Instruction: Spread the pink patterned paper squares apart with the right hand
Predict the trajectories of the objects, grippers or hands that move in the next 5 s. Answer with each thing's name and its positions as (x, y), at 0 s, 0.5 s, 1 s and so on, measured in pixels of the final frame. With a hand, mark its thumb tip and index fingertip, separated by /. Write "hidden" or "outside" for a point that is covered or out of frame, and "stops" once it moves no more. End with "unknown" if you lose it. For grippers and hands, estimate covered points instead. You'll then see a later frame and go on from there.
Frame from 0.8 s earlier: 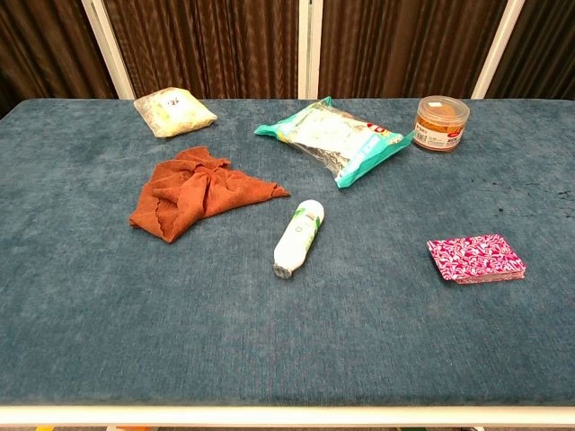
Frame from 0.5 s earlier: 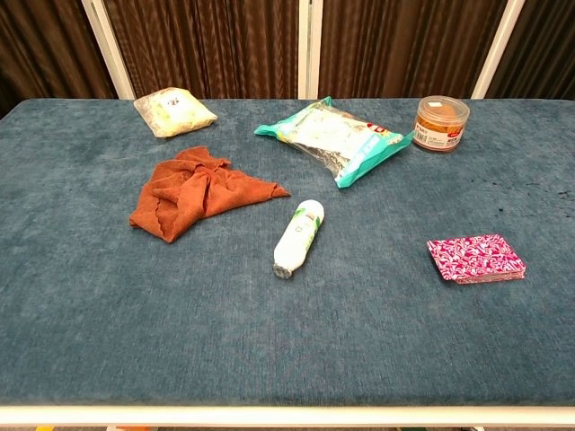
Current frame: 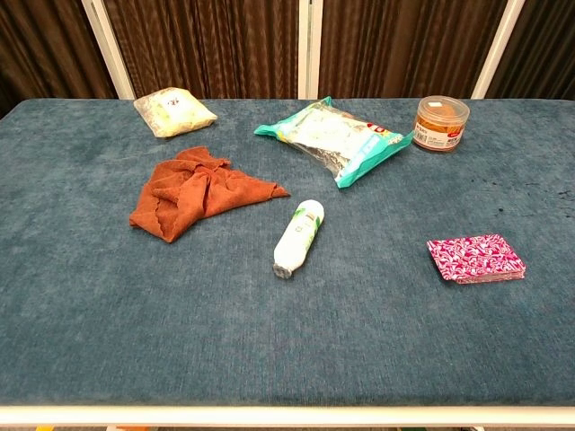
pink patterned card stack: (475, 257) (475, 257) (475, 257) (475, 257) (475, 257) (475, 257) (475, 257) (475, 256) (475, 254) (469, 239) (435, 216)
silver five-fingered robot hand: outside outside (551, 244)/(512, 187) (517, 265)/(478, 211) (497, 277)/(458, 225) (490, 280)/(453, 231) (486, 279)/(451, 233) (484, 277)/(453, 234) (484, 275)/(455, 235) (478, 261)/(450, 220) (445, 237)/(418, 197)

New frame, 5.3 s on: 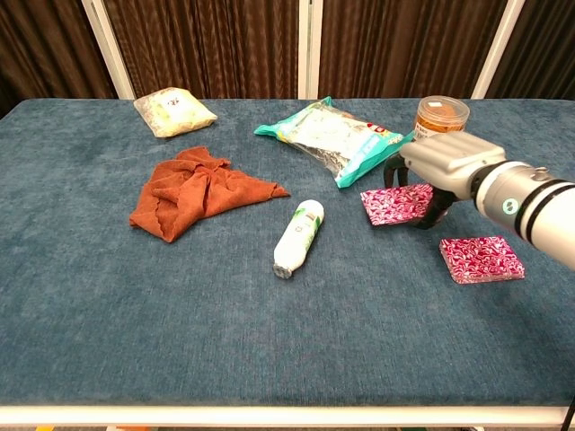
pink patterned card stack: (404, 204) (396, 214) stops
pink patterned card stack: (482, 259) (482, 259) (482, 259) (482, 259) (482, 259) (481, 259) (479, 256) (484, 238) (488, 209) (480, 195) (482, 200)
silver five-fingered robot hand: (414, 224)/(389, 187) (409, 229)/(382, 192) (436, 226)/(399, 174) (499, 264)/(458, 217) (496, 277)/(458, 233) (492, 279)/(458, 238) (489, 276)/(457, 237) (493, 258)/(464, 218) (494, 229)/(471, 190) (483, 212)/(464, 177) (500, 207)/(465, 152)

